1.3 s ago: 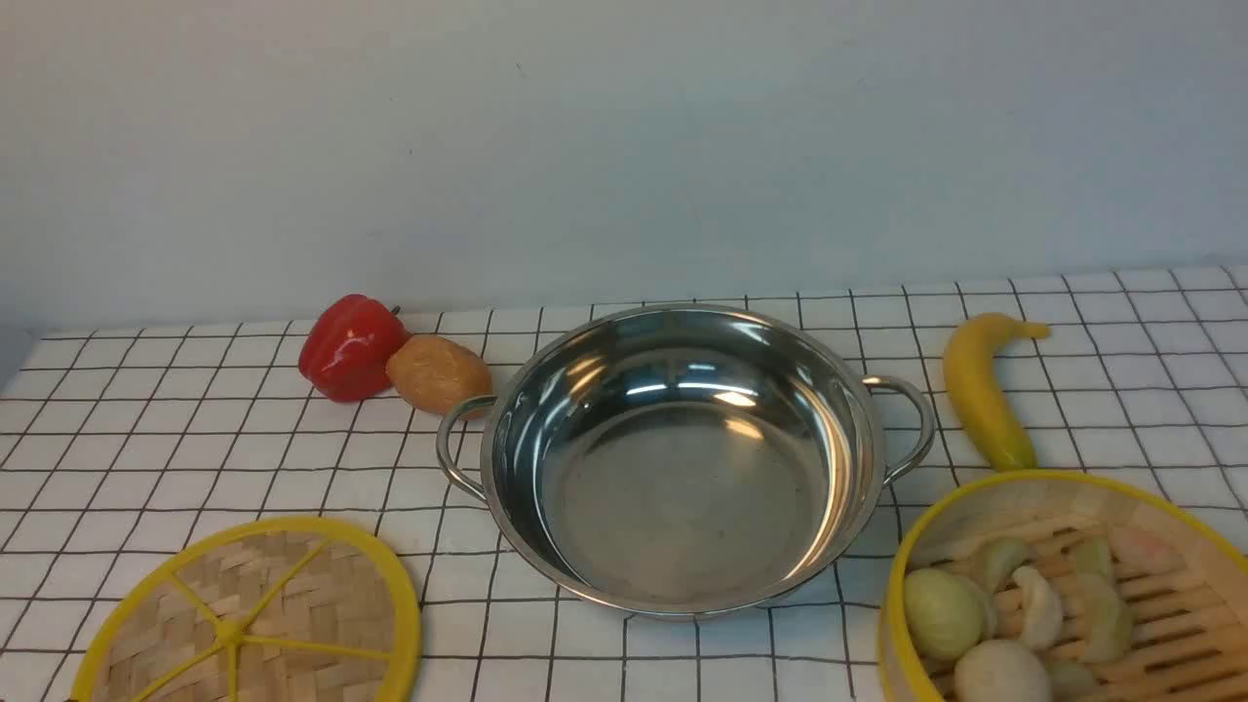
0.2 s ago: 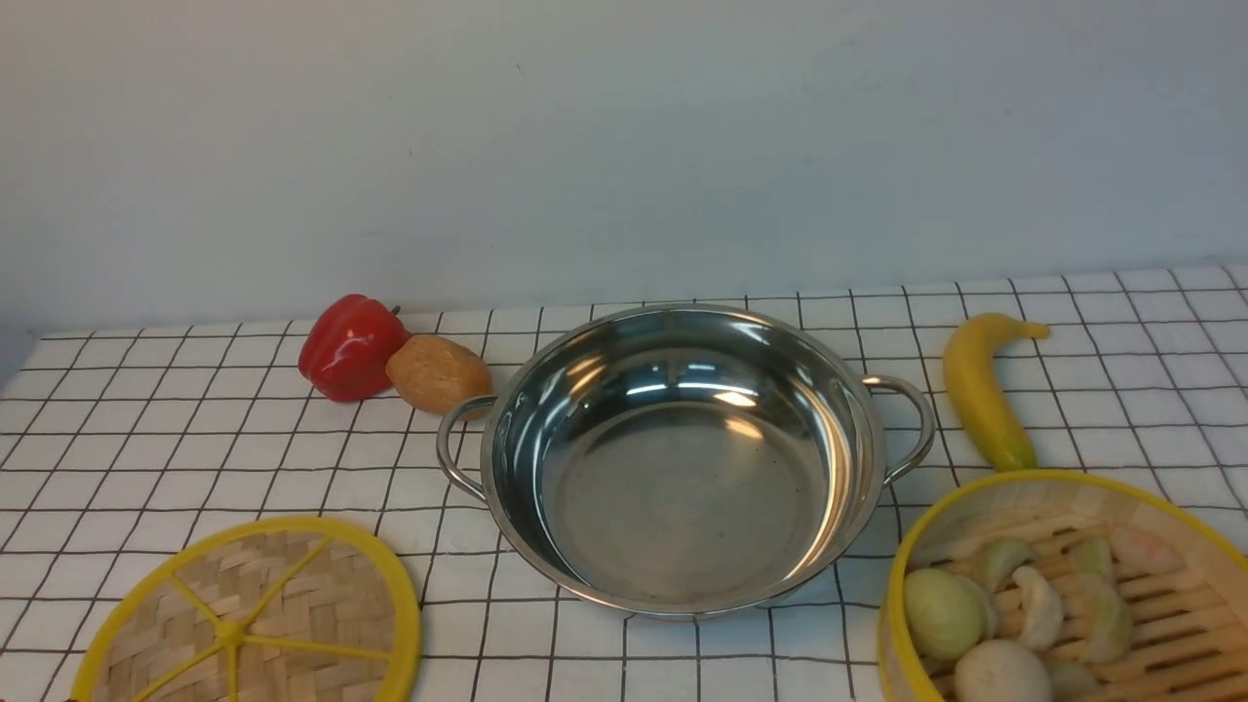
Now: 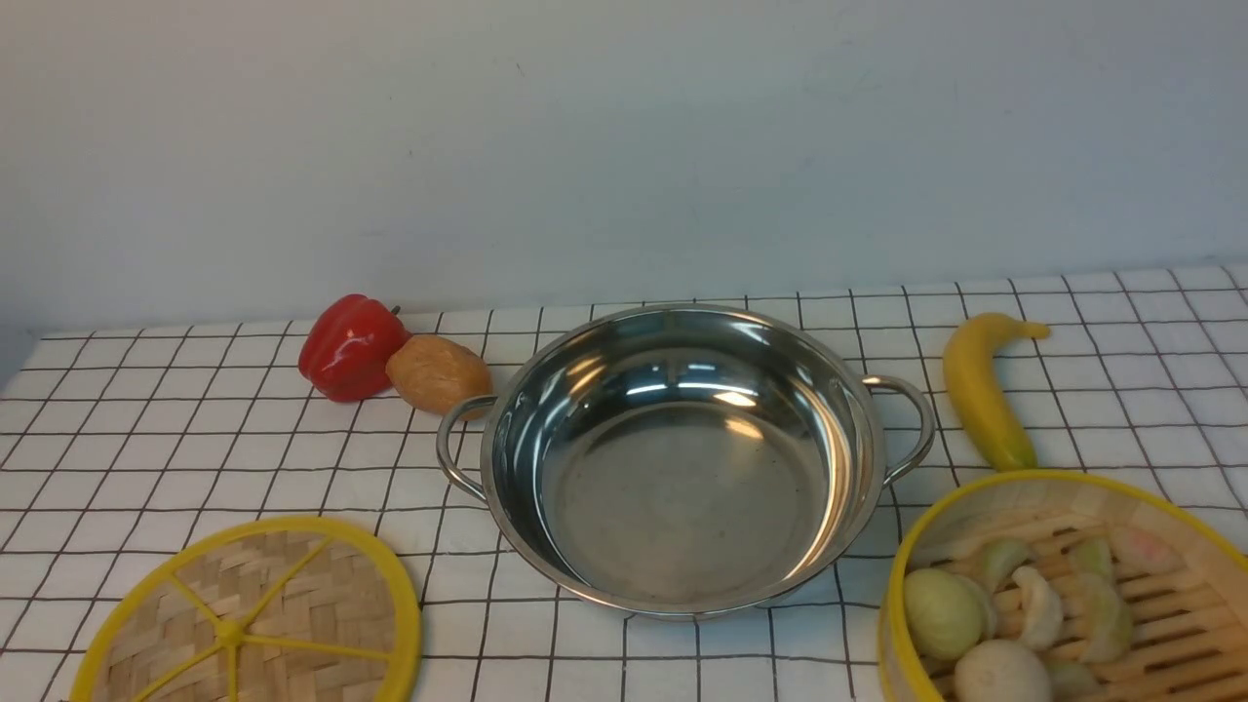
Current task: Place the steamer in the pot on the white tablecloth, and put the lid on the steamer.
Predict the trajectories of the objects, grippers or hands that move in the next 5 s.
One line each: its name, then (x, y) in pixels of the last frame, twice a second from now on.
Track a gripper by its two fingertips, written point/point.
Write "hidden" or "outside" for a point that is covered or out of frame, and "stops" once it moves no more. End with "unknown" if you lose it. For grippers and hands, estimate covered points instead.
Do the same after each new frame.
robot's left gripper: outside outside outside (69, 662)/(73, 635) outside outside (120, 441)/(173, 440) outside/(37, 542) outside/(3, 560) stops

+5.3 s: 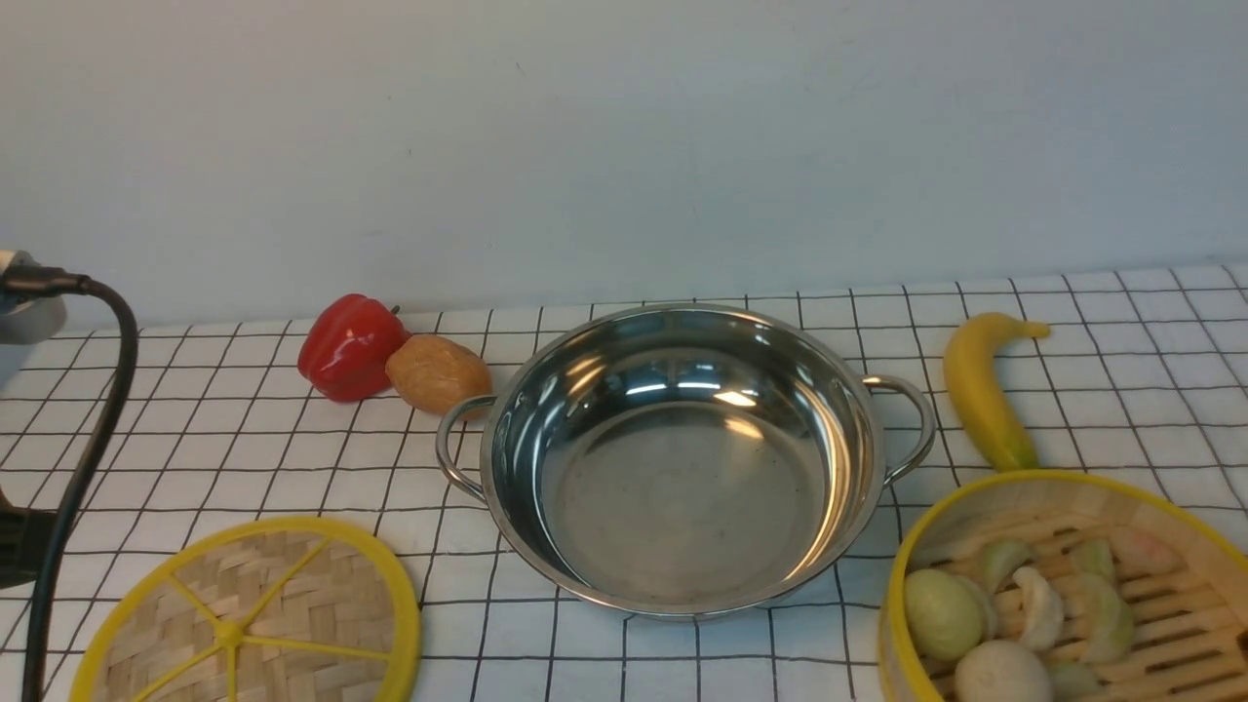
bamboo steamer with dumplings: (1082, 628) (1082, 628) (1082, 628) (1083, 630) (1088, 640) (1092, 649) (1121, 603) (1121, 535) (1073, 394) (822, 358) (680, 380)
robot's left gripper: outside/(23, 550) outside/(26, 549) outside/(27, 549) outside/(28, 549) outside/(46, 547) outside/(47, 540) stops
robot's right gripper: outside outside outside outside outside outside outside outside outside (1002, 293)/(1014, 293) (782, 312)/(792, 310)

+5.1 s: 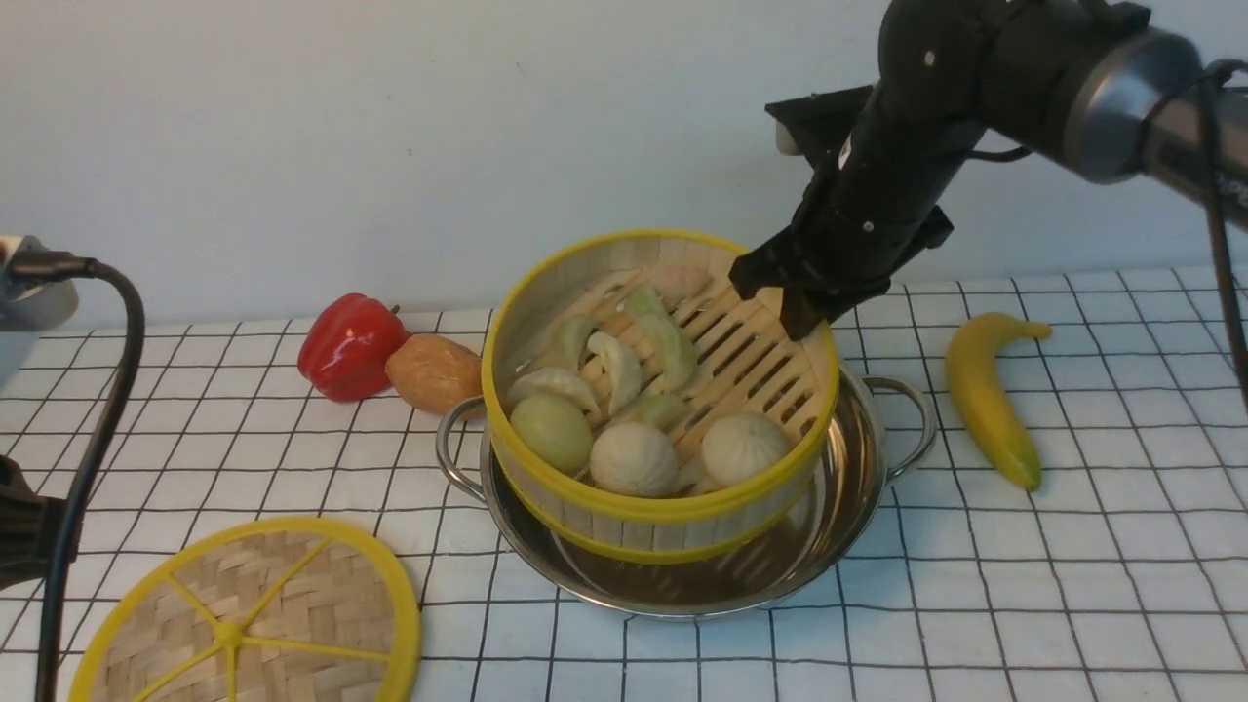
bamboo steamer with dumplings: (661, 396) (678, 431) (686, 453) stops
robot's left gripper: outside/(54, 540) outside/(54, 540) outside/(54, 540) outside/(54, 540) (6, 537)/(68, 538) (113, 547)/(164, 546) (172, 569)/(217, 568) (200, 615)/(243, 613) (210, 611)/(251, 609) (217, 628)/(258, 627) (227, 637)/(250, 636)
robot's right gripper: (791, 324)/(801, 322) (802, 371)/(812, 368) (799, 395)/(810, 391) (772, 396)/(813, 384) (757, 194)/(810, 179) outside outside outside outside stops

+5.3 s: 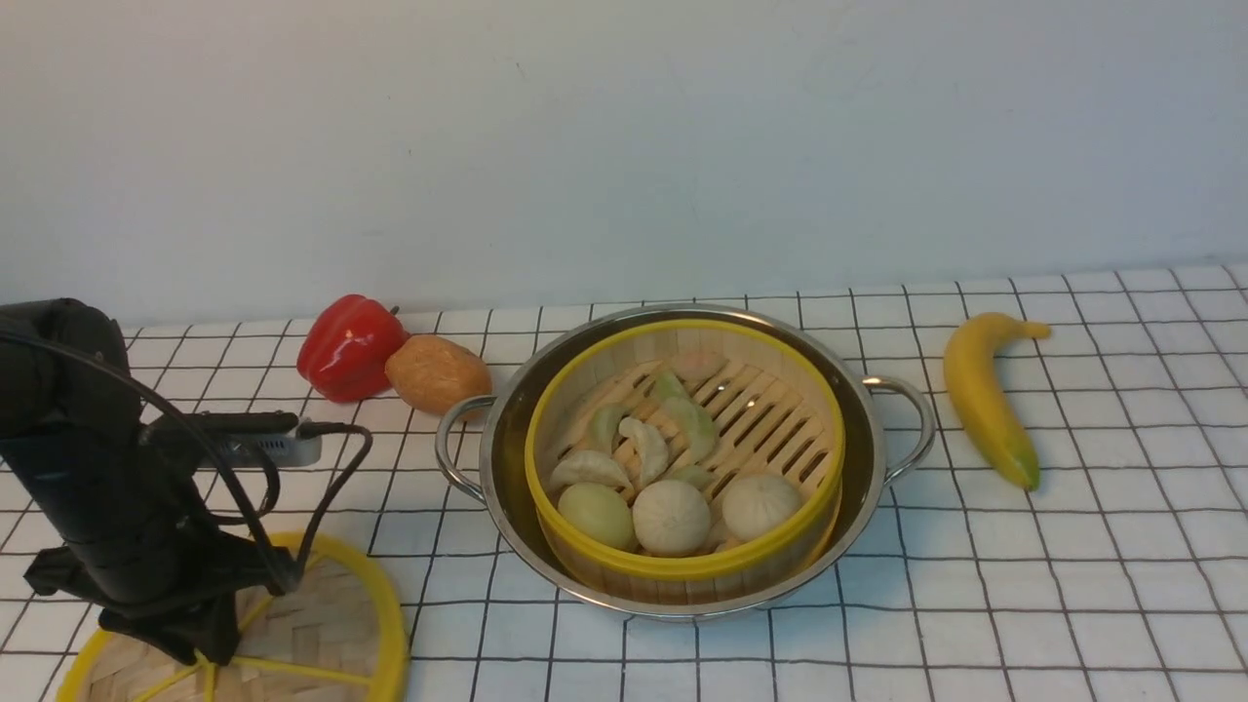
yellow-rimmed woven lid: (224, 661) (239, 566) (420, 503) (600, 440) (657, 436) (681, 439) (677, 426) (680, 436) (684, 434) stops
robot's left gripper: (202, 652)/(226, 652) (175, 426)/(200, 425) (498, 311)/(518, 315) (628, 366)/(647, 374) (646, 395)/(665, 404) (671, 393)/(690, 402) (666, 374)/(685, 385) (673, 380)/(691, 391) (677, 379)/(695, 390) (686, 372)/(704, 383) (689, 382)/(707, 393)

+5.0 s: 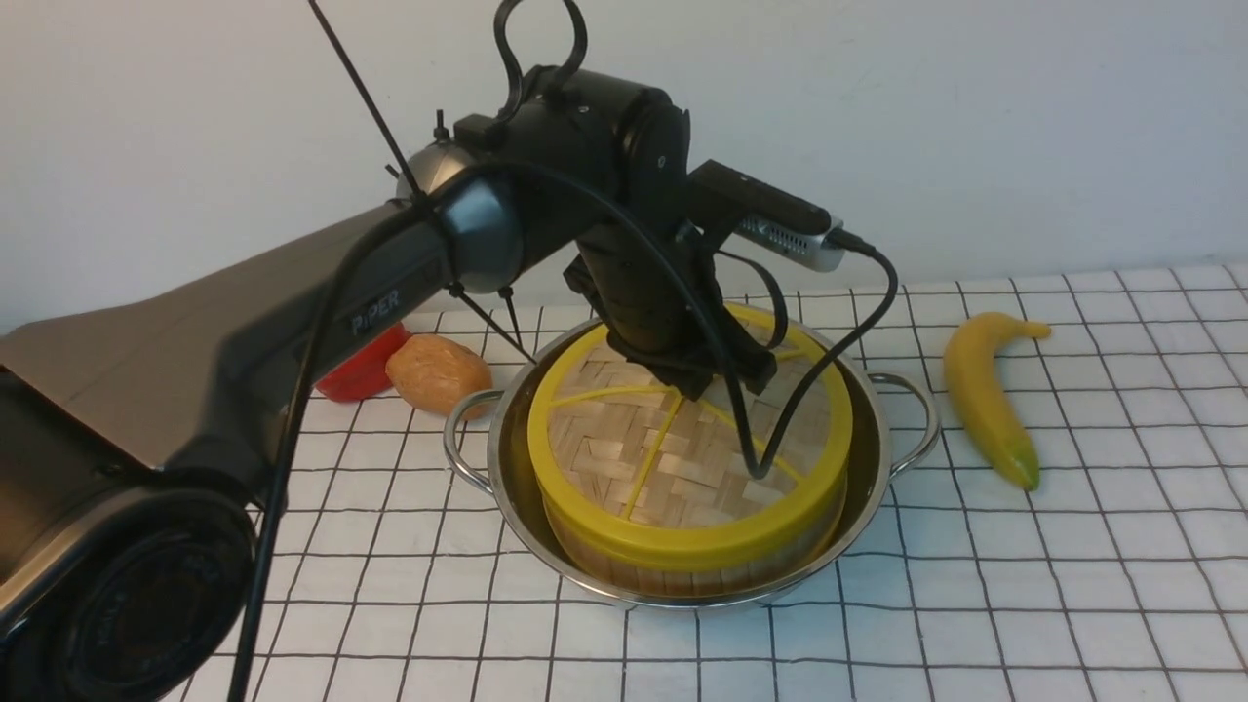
robot's left gripper: (689, 382)/(707, 393) (677, 379)/(716, 401) (563, 160)/(589, 179) outside (72, 189)/(72, 189) (154, 566)/(154, 566) (126, 484)/(131, 488) outside outside stops

